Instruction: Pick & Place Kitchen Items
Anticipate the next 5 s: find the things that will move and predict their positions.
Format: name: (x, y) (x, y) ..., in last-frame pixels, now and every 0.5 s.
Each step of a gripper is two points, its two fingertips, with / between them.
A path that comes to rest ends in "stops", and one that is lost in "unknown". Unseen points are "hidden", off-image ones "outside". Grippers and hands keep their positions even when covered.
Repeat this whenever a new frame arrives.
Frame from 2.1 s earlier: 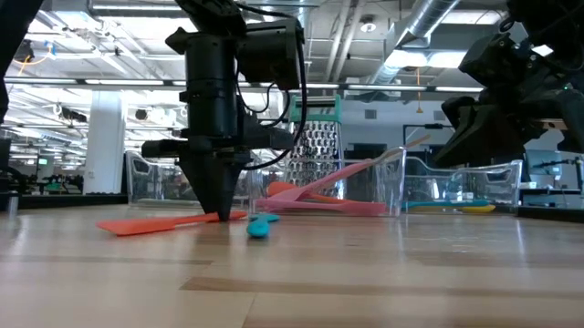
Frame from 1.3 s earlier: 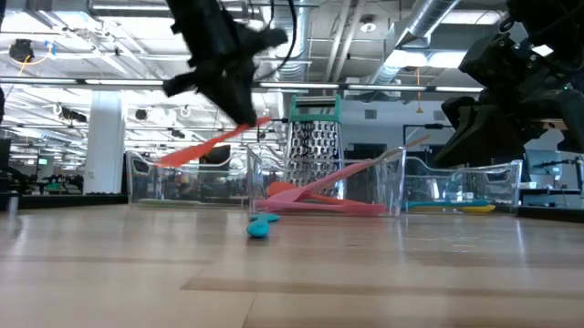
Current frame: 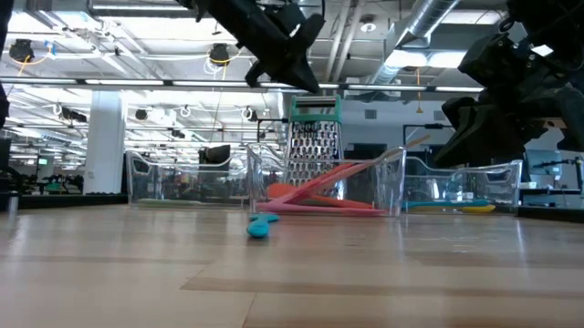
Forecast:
teal silicone spatula: (261, 225) (261, 225) (261, 225) (261, 225) (261, 225) (261, 225) (255, 226) (205, 225) (182, 223) (158, 221) (135, 219)
robot's left gripper: (317, 88)/(317, 88) (299, 95)/(299, 95) (258, 125)/(258, 125) (254, 143)/(254, 143) (308, 179)/(309, 179) (283, 199)/(283, 199) (254, 241)/(254, 241) (190, 244)/(190, 244) (101, 235)/(102, 235) (72, 221)/(72, 221) (76, 207)/(76, 207)
robot's right gripper: (435, 164)/(435, 164) (425, 148)/(425, 148) (424, 147)/(424, 147) (424, 134)/(424, 134) (384, 147)/(384, 147) (387, 148)/(387, 148) (385, 145)/(385, 145) (371, 114)/(371, 114) (366, 105)/(366, 105) (368, 97)/(368, 97) (371, 65)/(371, 65)

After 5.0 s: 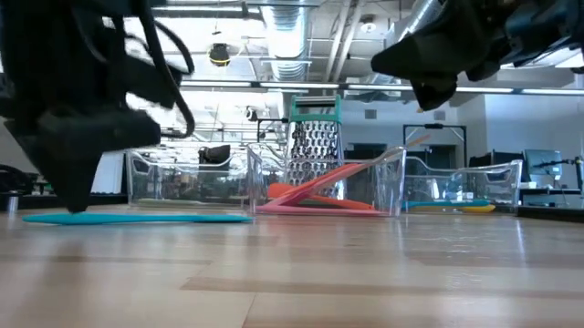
robot's left gripper: (76, 207)/(76, 207) (40, 184)/(40, 184) (55, 151)/(55, 151) (74, 179)/(74, 179) (42, 205)/(42, 205) (34, 226)/(35, 226) (31, 235)/(31, 235) (38, 233)/(38, 233) (66, 200)/(66, 200) (92, 200)/(92, 200) (94, 217)/(94, 217)
robot's right gripper: (371, 65)/(371, 65) (365, 72)/(365, 72) (367, 76)/(367, 76) (365, 87)/(365, 87) (360, 91)/(360, 91) (357, 89)/(357, 89) (350, 54)/(350, 54) (347, 57)/(347, 57) (348, 60)/(348, 60) (350, 67)/(350, 67) (351, 71)/(351, 71)

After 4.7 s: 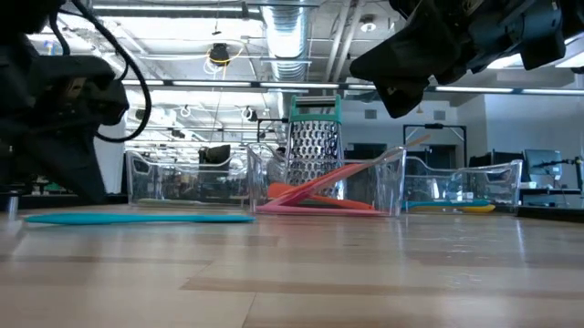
robot's left gripper: (103, 200)/(103, 200) (93, 218)/(93, 218) (96, 216)/(97, 215) (128, 156)/(128, 156) (95, 193)/(95, 193) (136, 116)/(136, 116) (173, 60)/(173, 59) outside (67, 156)/(67, 156) (92, 187)/(92, 187) (80, 206)/(80, 206)
robot's right gripper: (350, 69)/(350, 69) (351, 71)/(351, 71) (352, 74)/(352, 74) (353, 76)/(353, 76) (357, 76)/(357, 76) (340, 80)/(340, 80) (332, 81)/(332, 81) (328, 87)/(328, 87) (327, 91)/(327, 91) stops

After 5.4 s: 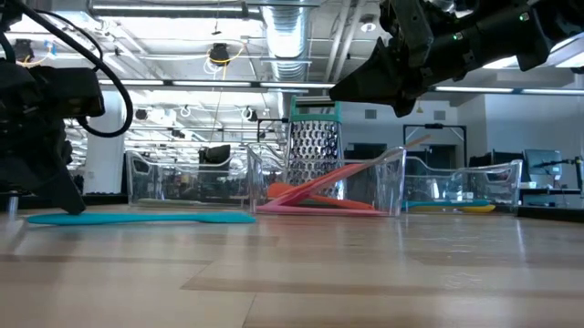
robot's left gripper: (78, 217)/(78, 217) (78, 209)/(78, 209) (73, 219)/(73, 219) (80, 217)/(80, 217) (92, 198)/(92, 198) (86, 200)/(86, 200) (82, 214)/(82, 214) (80, 215)/(80, 215) (75, 223)/(75, 223) stops
robot's right gripper: (328, 95)/(328, 95) (328, 95)/(328, 95) (328, 95)/(328, 95) (328, 95)/(328, 95) (328, 95)/(328, 95) (328, 96)/(328, 96) (328, 96)/(328, 96) (328, 96)/(328, 96) (322, 89)/(322, 89) (234, 165)/(234, 165) (243, 205)/(243, 205)

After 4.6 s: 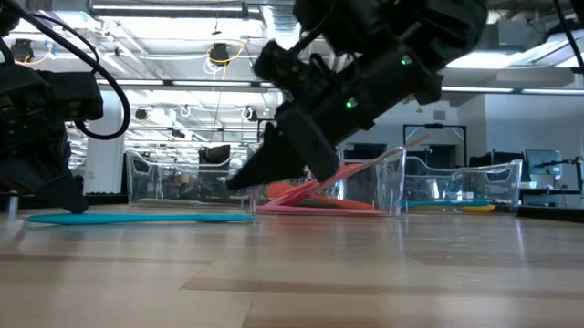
robot's left gripper: (76, 224)/(76, 224) (75, 227)/(75, 227) (82, 225)/(82, 225) (80, 228)/(79, 228) (83, 204)/(83, 204) (77, 216)/(76, 215) (73, 221)/(73, 221) (83, 215)/(83, 215) (90, 185)/(90, 185) (77, 213)/(77, 213) (76, 213)/(76, 213)
robot's right gripper: (228, 182)/(228, 182) (244, 206)/(244, 206) (244, 206)/(244, 206) (242, 205)/(242, 205) (242, 205)/(242, 205) (241, 204)/(241, 204) (239, 202)/(239, 202) (239, 202)/(239, 202) (238, 201)/(238, 201) (238, 201)/(238, 201) (229, 190)/(229, 190)

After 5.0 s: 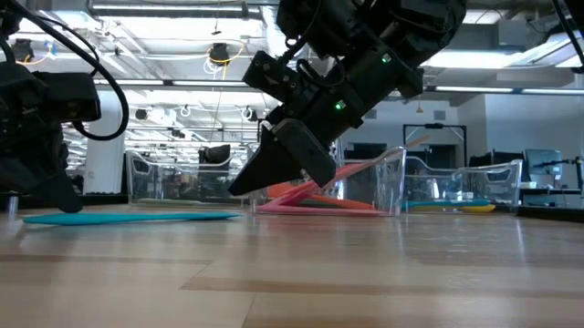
robot's left gripper: (76, 213)/(76, 213) (87, 199)/(87, 199) (108, 178)/(108, 178) (106, 189)/(106, 189) (100, 197)/(100, 197) (89, 213)/(89, 213) (87, 199)/(87, 199) (73, 208)/(73, 208) (55, 221)/(55, 221) (57, 220)/(57, 220) (61, 218)/(61, 218)
robot's right gripper: (229, 190)/(229, 190) (223, 181)/(223, 181) (225, 182)/(225, 182) (227, 187)/(227, 180) (196, 214)/(200, 197) (206, 222)/(205, 206) (220, 225)/(217, 211) (224, 227)/(221, 212) (223, 226)/(220, 211) stops

